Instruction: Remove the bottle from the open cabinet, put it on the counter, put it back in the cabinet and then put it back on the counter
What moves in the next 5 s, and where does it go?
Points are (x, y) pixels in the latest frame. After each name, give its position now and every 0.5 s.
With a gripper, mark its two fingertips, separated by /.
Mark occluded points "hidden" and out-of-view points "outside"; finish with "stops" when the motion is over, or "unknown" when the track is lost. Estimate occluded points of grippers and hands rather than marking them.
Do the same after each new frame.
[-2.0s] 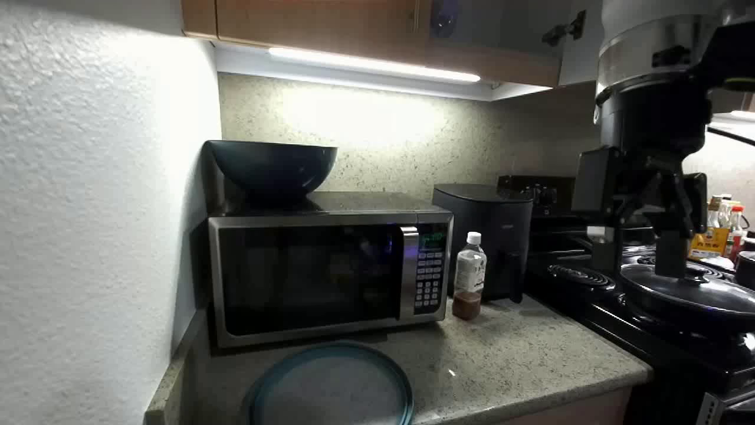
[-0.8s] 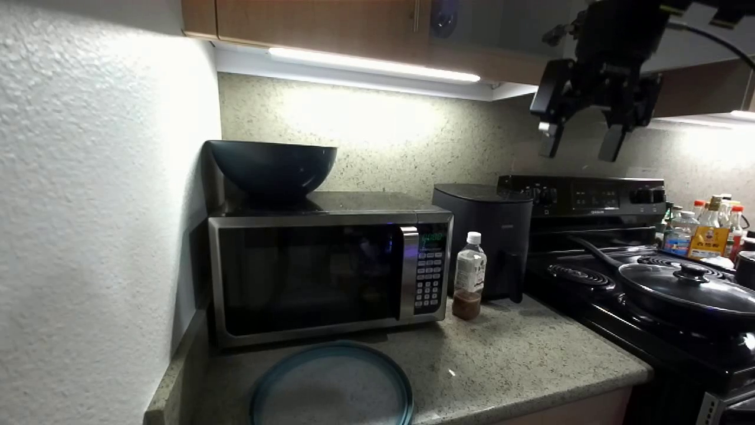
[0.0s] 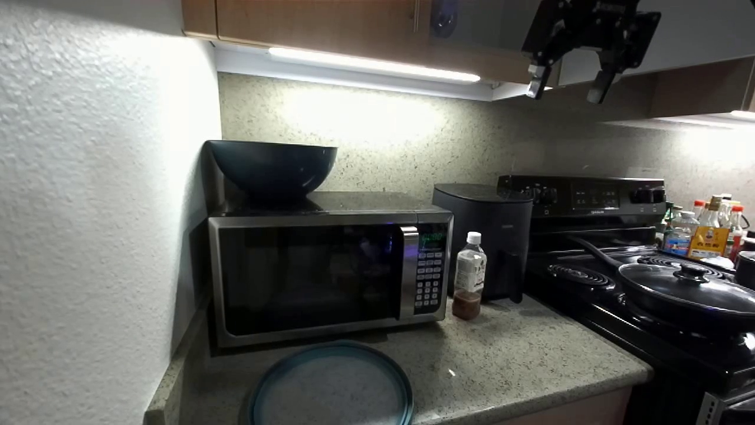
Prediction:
clear Evian bottle with blue cap: (444, 19) (444, 19) (444, 19) (444, 19) (444, 19) (444, 19) (444, 19) (444, 19) (447, 22) (451, 23) (461, 21)
gripper: (591, 100)/(534, 97) (562, 35)/(513, 30) (557, 20)/(508, 14) (541, 6)/outside (507, 2)/outside (496, 7)/outside (481, 9)/outside (479, 10)/outside (481, 13)/(448, 4) (473, 15)/(458, 11) (477, 16)/(464, 13)

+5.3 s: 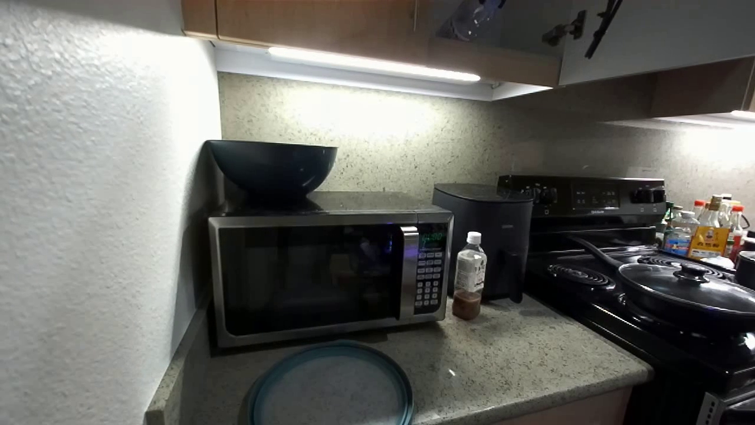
clear Evian bottle with blue cap: (467, 20) (477, 18) (487, 15) (494, 19) (488, 50) (481, 81) (491, 102) (546, 161) (556, 191) (547, 201) (528, 208)
gripper: (499, 5)/(484, 1) outside outside outside outside (538, 32)/(518, 21) (545, 45)/(524, 34) (617, 102)/(592, 98) (636, 141)/(610, 139) (579, 154)/(558, 149) (578, 158)/(557, 153)

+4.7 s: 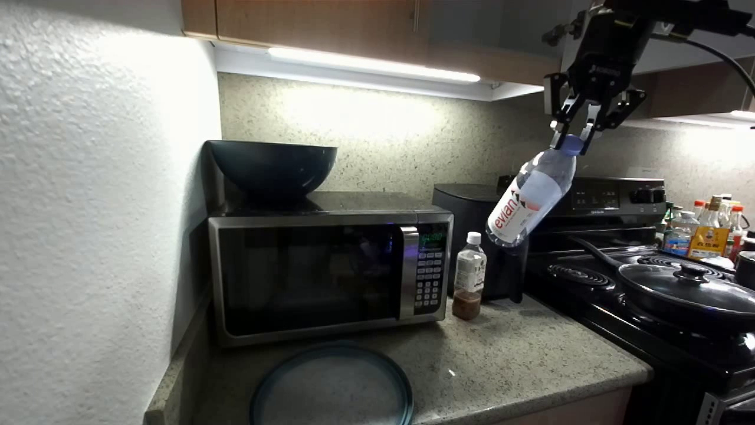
clear Evian bottle with blue cap: (532, 196) (524, 219) (526, 259) (532, 281) (531, 295) (524, 307) (517, 309) (511, 306) stops
gripper: (578, 154)/(557, 150) (569, 175)/(549, 170) (560, 212)/(540, 209) (567, 231)/(547, 229) (558, 241)/(538, 240) (551, 254)/(532, 253) (541, 257)/(522, 255) (547, 259)/(512, 255) (552, 253)/(505, 247) (551, 248)/(504, 243) (546, 245)/(500, 240)

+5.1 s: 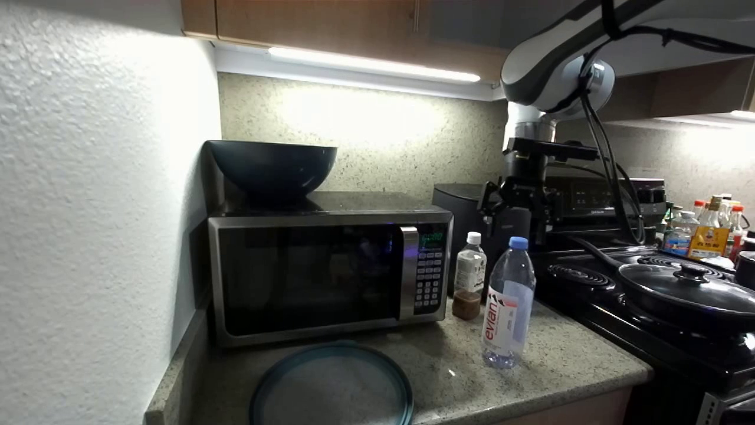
clear Evian bottle with blue cap: (508, 306) (508, 306) (510, 306) (513, 306) (520, 304) (522, 261) (524, 187) (533, 128) (533, 117) hidden hidden
gripper: (540, 244)/(494, 238) (527, 251)/(482, 246) (543, 254)/(498, 253) (538, 260)/(514, 259) (538, 261)/(518, 261) (543, 221)/(523, 221) (564, 141)/(543, 137) (582, 99)/(561, 91) (581, 87)/(560, 79) outside outside

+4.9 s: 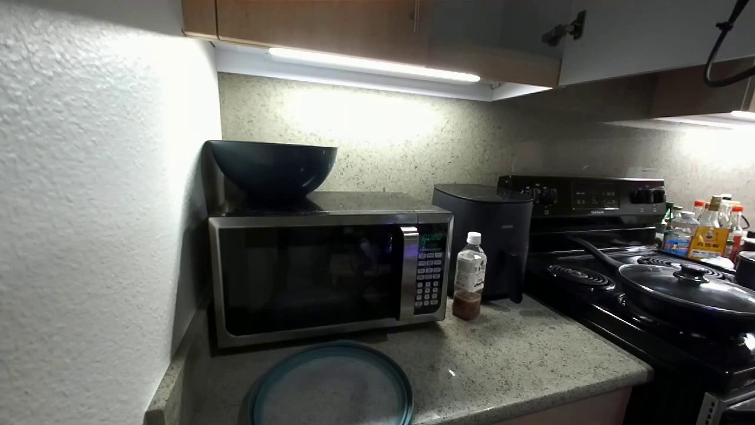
clear Evian bottle with blue cap: hidden hidden (498, 2) (494, 5) (487, 18) (476, 25) (462, 28) (448, 31) (457, 16) hidden hidden
gripper: outside outside outside outside (521, 12)/(509, 1) (503, 22)/(492, 11) (472, 39)/(461, 28) (464, 43)/(453, 33) (471, 34)/(460, 25) outside outside

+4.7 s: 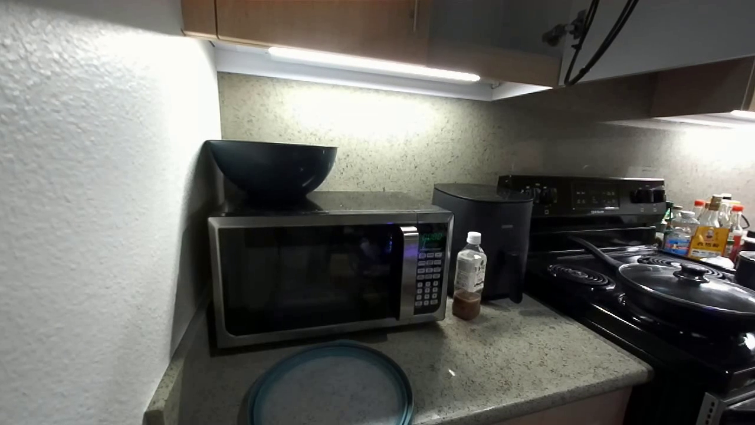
clear Evian bottle with blue cap: hidden hidden hidden hidden (488, 9) (494, 4) (505, 15) (513, 26) (520, 38) (502, 69) (504, 93)
gripper: outside outside outside outside outside outside outside (580, 4)/outside (572, 13)/outside (556, 48)/(535, 32) (556, 55)/(535, 40)

